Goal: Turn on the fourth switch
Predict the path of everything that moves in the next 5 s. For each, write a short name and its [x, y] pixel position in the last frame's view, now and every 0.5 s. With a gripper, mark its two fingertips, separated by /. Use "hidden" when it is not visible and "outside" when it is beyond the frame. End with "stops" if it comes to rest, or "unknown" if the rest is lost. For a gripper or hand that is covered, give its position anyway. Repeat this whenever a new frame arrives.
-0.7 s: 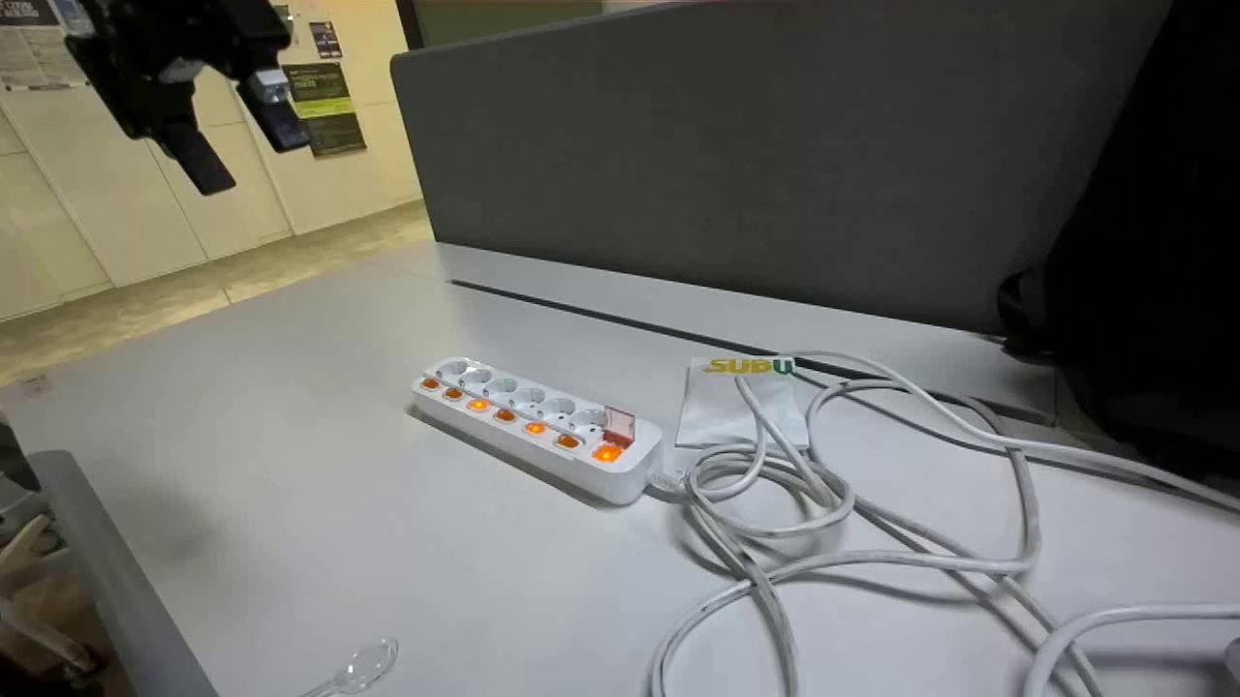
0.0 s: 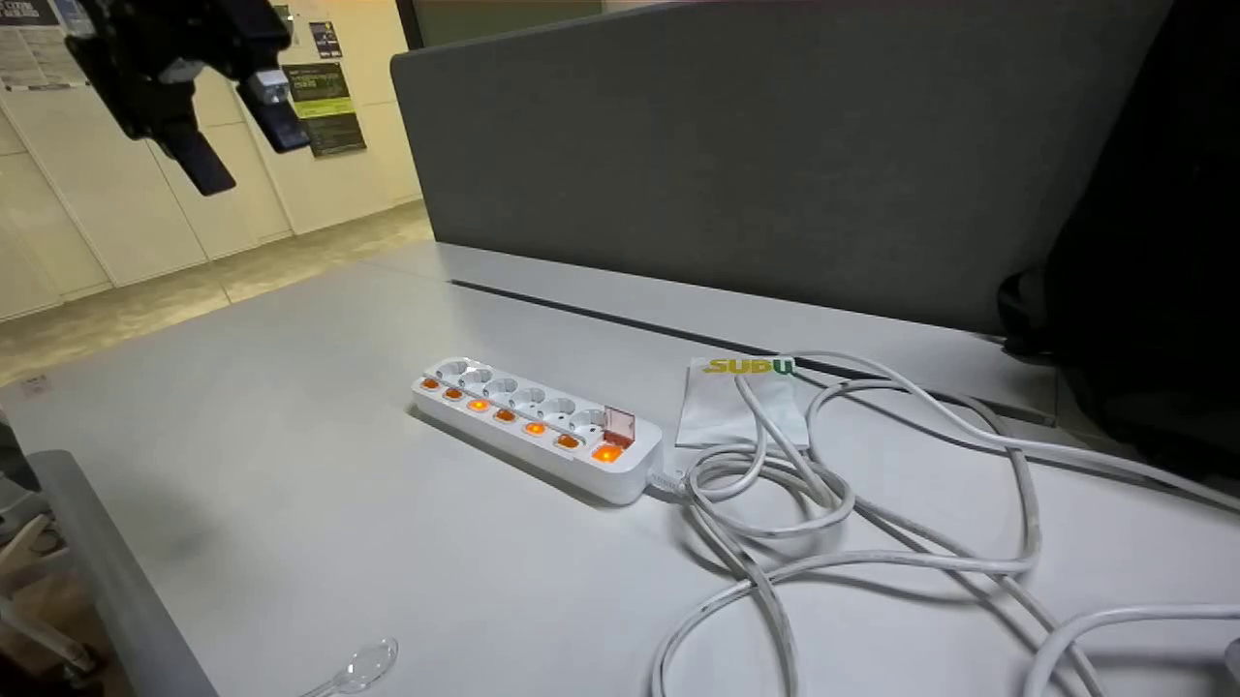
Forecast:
gripper: [295, 145]/[224, 185] [296, 146]/[225, 186] [384, 194]/[323, 222] [471, 262]/[448, 270] [488, 305]/[488, 305] [467, 355]/[467, 355] [475, 364]/[474, 364] [477, 368]/[476, 368] [486, 388]/[485, 388] [495, 403]/[494, 403] [498, 412]/[497, 412]

